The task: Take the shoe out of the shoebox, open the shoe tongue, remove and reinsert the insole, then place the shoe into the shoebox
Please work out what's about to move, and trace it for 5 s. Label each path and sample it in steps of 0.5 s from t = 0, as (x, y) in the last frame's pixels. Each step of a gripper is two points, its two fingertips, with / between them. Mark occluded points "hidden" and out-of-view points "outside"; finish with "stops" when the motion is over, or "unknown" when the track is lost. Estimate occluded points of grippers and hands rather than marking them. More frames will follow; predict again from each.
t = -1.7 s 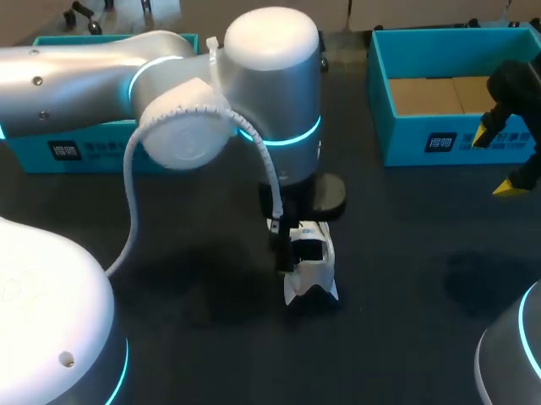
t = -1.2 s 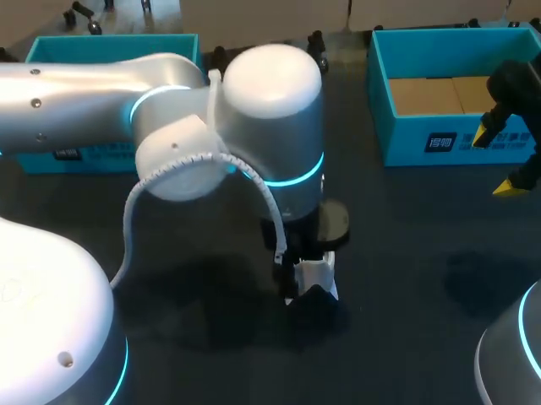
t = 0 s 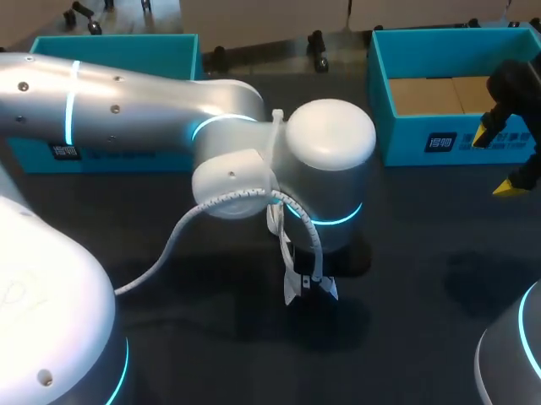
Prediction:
white sneaker with beige toe: (303, 245) (303, 245) (300, 233) (297, 218) (293, 198) (289, 178) (285, 157) (271, 127) (260, 96) (240, 84) (205, 64)
robot's left gripper: (308, 271)/(309, 314) (311, 283)/(312, 314) (307, 296)/(307, 307) (300, 279)/(301, 288) (289, 242)/(290, 252) (281, 214)/(282, 223) (282, 213)/(282, 222) (268, 186)/(268, 195) (253, 149)/(253, 157) (220, 128)/(218, 135) (182, 104)/(179, 110)

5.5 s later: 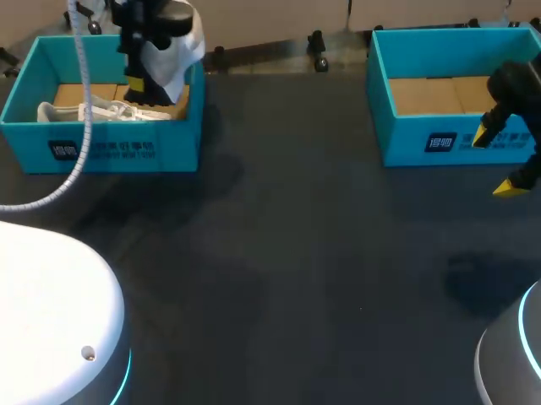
white sneaker with beige toe: (167, 49) (128, 38) (112, 35) (96, 33) (84, 18) (75, 6) (76, 3) (80, 4) (102, 8) (112, 14) (108, 19)
robot's left gripper: (140, 84)/(137, 89) (100, 71)/(96, 76) (70, 68)/(67, 73) (72, 67)/(69, 72) (57, 49)/(53, 54) (49, 29)/(45, 33) (50, 27)/(47, 31) (53, 28)/(49, 32) (56, 26)/(49, 29) (46, 22)/(37, 23) (37, 17)/(28, 16)

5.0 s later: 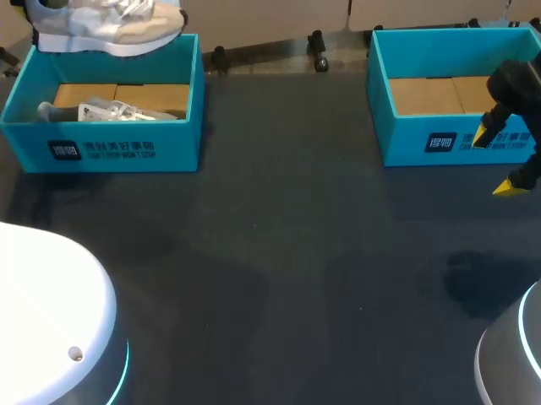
white sneaker with beige toe: (108, 19) (109, 19) (109, 19) (109, 20) (107, 30) (105, 40) (107, 51) (115, 65) (122, 78) (125, 83) (126, 86)
robot's left gripper: (37, 17)/(28, 16) (35, 15)/(26, 14) (35, 15)/(26, 14) (42, 17)/(33, 16) (48, 28)/(39, 27) (42, 38)/(34, 38) (45, 46)/(37, 45) (52, 64)/(44, 63) (63, 79)/(56, 78) (70, 84)/(62, 83) (72, 87)/(65, 86)

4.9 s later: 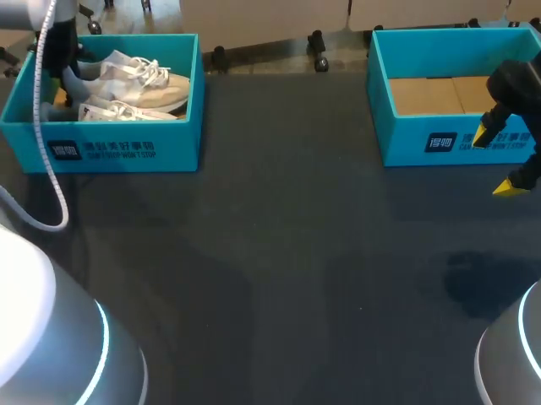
robot's left gripper: (71, 87)/(64, 86) (73, 90)/(65, 89) (85, 89)/(51, 84) (81, 68)/(45, 65) (70, 55)/(32, 53) (68, 59)/(31, 56) (68, 59)/(31, 56) (68, 60)/(31, 57) (61, 59)/(24, 56) (51, 63)/(15, 61) (47, 84)/(17, 80)

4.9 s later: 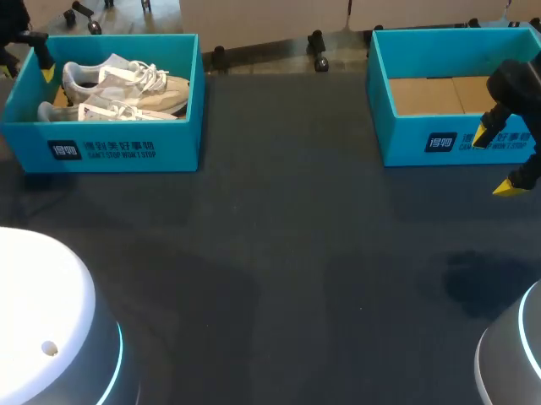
white sneaker with black N logo: (108, 126) (108, 126) (108, 126) (108, 126) (108, 126) (106, 118) (102, 108) (99, 89) (97, 67) (95, 51) (97, 54)
robot's left gripper: (47, 80)/(15, 76) (46, 98)/(25, 96) (53, 111)/(34, 109) (58, 121)/(33, 119) (64, 127)/(35, 125) (50, 130)/(44, 129) (39, 114)/(34, 113) (35, 82)/(30, 80) (29, 58)/(23, 56) (25, 50)/(19, 48) (26, 55)/(20, 53)

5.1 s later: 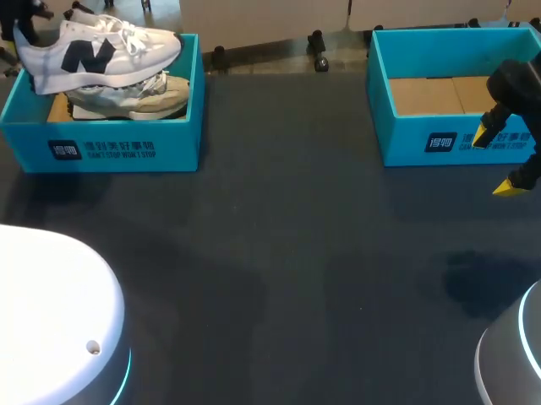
white sneaker with black N logo: (98, 55) (118, 83) (129, 103) (142, 124) (161, 143) (182, 162) (208, 181) (233, 187) (234, 188) (234, 189) (254, 194)
robot's left gripper: (25, 56)/(19, 55) (41, 79)/(35, 77) (48, 95)/(41, 93) (58, 112)/(51, 109) (71, 135)/(64, 132) (90, 155)/(82, 153) (117, 174)/(109, 171) (142, 184)/(135, 182) (142, 184)/(135, 182) (142, 184)/(135, 182) (164, 185)/(157, 182)

